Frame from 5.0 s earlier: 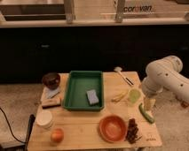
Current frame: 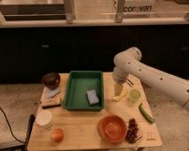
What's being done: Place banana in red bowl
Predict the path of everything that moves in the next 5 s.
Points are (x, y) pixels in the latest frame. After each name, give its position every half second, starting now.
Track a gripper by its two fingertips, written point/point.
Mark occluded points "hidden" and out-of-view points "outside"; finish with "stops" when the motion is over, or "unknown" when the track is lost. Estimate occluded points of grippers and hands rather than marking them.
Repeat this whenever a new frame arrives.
robot's right gripper: (116, 95)/(113, 77) (112, 94)/(111, 76) (108, 92)/(109, 76) (107, 92)/(108, 75) (109, 91)/(111, 75) (112, 92)/(114, 77) (113, 93)/(116, 78) (114, 94)/(117, 80) (116, 96)/(118, 82) (117, 97)/(119, 83) (118, 98)/(120, 85)

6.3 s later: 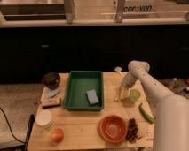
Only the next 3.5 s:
yellow banana: (122, 96) (122, 94) (122, 92) (121, 90) (121, 88) (121, 86) (121, 83) (121, 81)
robot's right gripper: (120, 98)/(120, 86) (120, 95)/(120, 89) (119, 92)/(119, 91) (119, 90)/(119, 89) (120, 89)/(120, 85) (120, 87)/(120, 81) (120, 82)/(120, 80) (119, 82)/(119, 79)

